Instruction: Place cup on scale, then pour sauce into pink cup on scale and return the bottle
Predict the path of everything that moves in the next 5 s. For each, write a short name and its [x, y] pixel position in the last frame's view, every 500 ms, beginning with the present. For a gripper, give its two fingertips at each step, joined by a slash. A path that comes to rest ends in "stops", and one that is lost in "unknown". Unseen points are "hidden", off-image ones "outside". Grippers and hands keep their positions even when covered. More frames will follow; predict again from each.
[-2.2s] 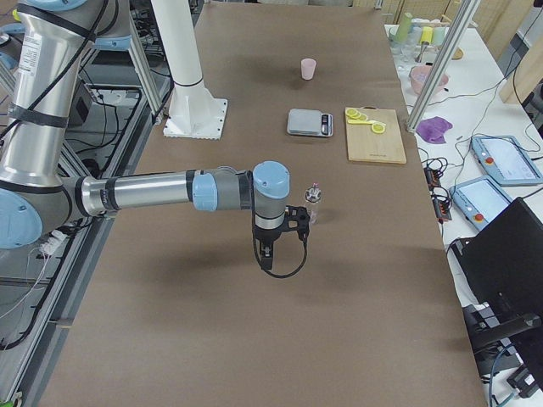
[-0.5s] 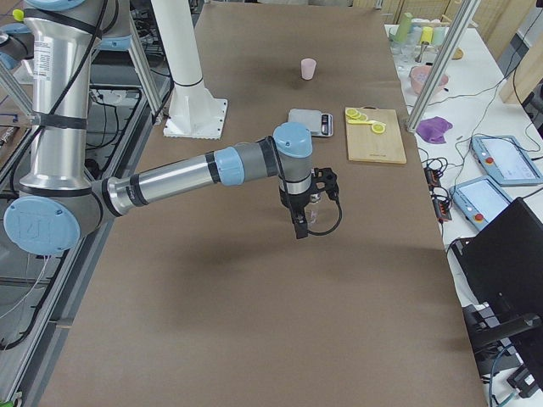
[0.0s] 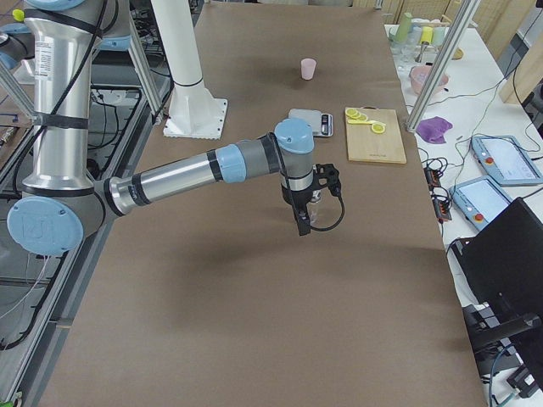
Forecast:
pink plastic cup: [308, 69] [308, 69] [308, 69] [308, 69] [308, 69] [308, 69] [308, 69] [312, 70] [316, 71] [316, 76] [311, 88]
left gripper: [305, 235]/[305, 230] [305, 242]/[304, 237] [305, 249]/[304, 244] [304, 254]/[303, 249] [303, 258]/[302, 253] stops
right gripper: outside outside outside [311, 37]/[312, 34] [308, 51]/[308, 49] [308, 59]/[308, 56] [309, 63]/[309, 60] [313, 63]/[313, 61] [317, 64]/[317, 62] [317, 69]/[317, 66] [311, 80]/[311, 77]

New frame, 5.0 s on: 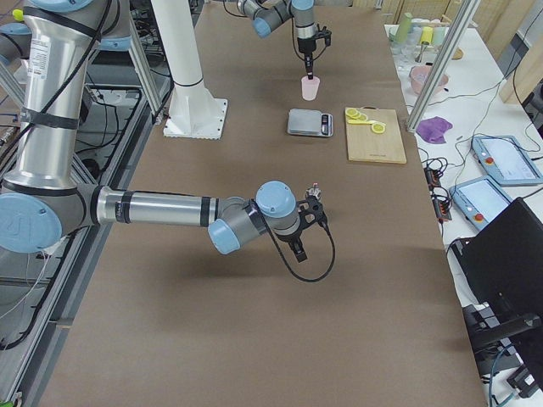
pink plastic cup: [311, 88] [309, 97] [308, 106] [307, 113] stops
left gripper: [302, 261]/[301, 256] [302, 261]/[301, 256] [302, 262]/[301, 257] [302, 262]/[301, 257] [302, 262]/[301, 257] [303, 261]/[302, 256] [309, 256]/[308, 251] [314, 251]/[312, 246] [318, 246]/[315, 242] [323, 244]/[310, 236] [329, 243]/[299, 231]
right gripper: [311, 80]/[311, 77] [309, 89]/[309, 86] [308, 98]/[308, 95] [307, 105]/[307, 102] [307, 105]/[307, 102] [308, 104]/[308, 99] [313, 86]/[313, 82] [317, 57]/[318, 54] [322, 28]/[323, 25] outside outside

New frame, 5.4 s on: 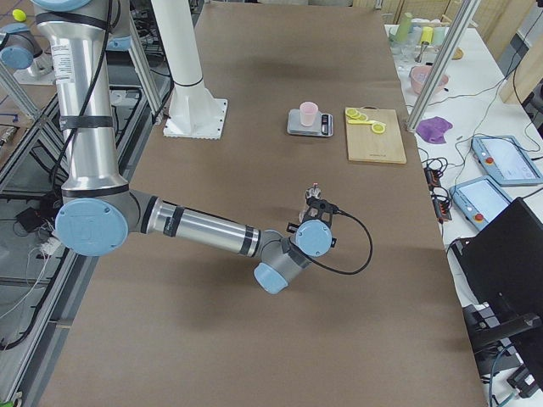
left gripper: [333, 242]/[291, 226] [335, 237]/[294, 221] [333, 231]/[294, 216] [330, 225]/[294, 210] [329, 222]/[294, 206] [330, 219]/[294, 204] [330, 216]/[294, 201] [331, 215]/[294, 200] [330, 215]/[294, 199] [322, 225]/[288, 205] [314, 235]/[283, 211]

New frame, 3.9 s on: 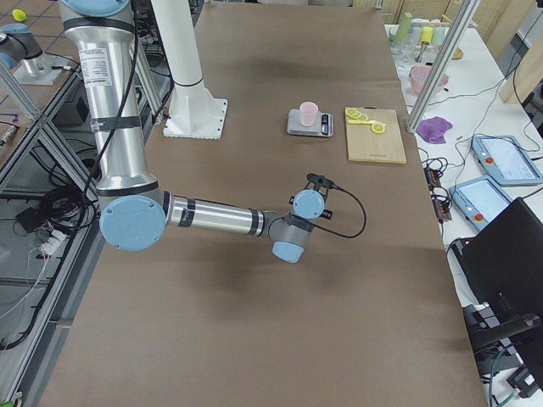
left gripper: [331, 214]/[294, 198] [323, 223]/[289, 204] [316, 233]/[284, 210] [310, 242]/[283, 216] [306, 251]/[284, 224] [302, 259]/[286, 232] [299, 252]/[286, 226] [296, 243]/[286, 217] [294, 235]/[286, 210] [294, 232]/[287, 208] [293, 229]/[287, 206]

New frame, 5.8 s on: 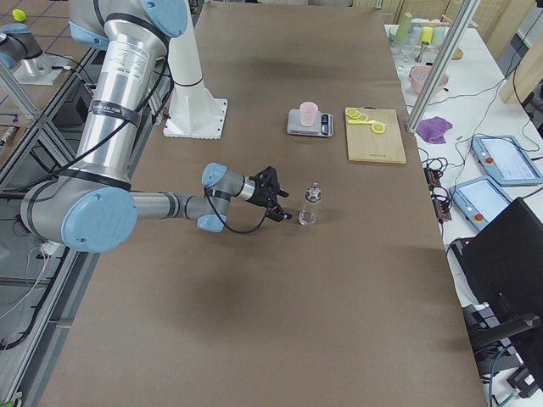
left gripper: [292, 216]/[288, 195] [294, 218]/[291, 197] [297, 219]/[293, 198] [299, 221]/[296, 200] [302, 222]/[299, 202] [307, 224]/[304, 203] [311, 223]/[308, 205] [314, 222]/[311, 207] [318, 221]/[314, 209] stops

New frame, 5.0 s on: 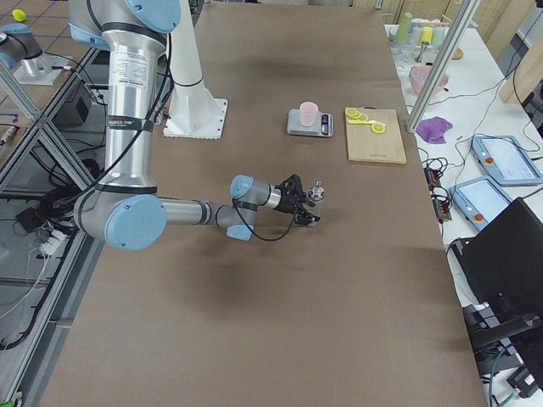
clear glass sauce bottle with metal spout: [313, 206] [317, 189] [321, 173] [322, 156] [319, 138] [316, 127] [312, 126] [308, 125] [306, 124] stops
left gripper: [320, 219]/[316, 208] [323, 203]/[319, 193] [327, 187]/[322, 178] [328, 170]/[323, 162] [325, 151]/[320, 144] [322, 139]/[316, 133] [318, 137]/[311, 132] [314, 136]/[306, 130] [312, 134]/[303, 130] [311, 131]/[301, 130] [310, 129]/[299, 130]

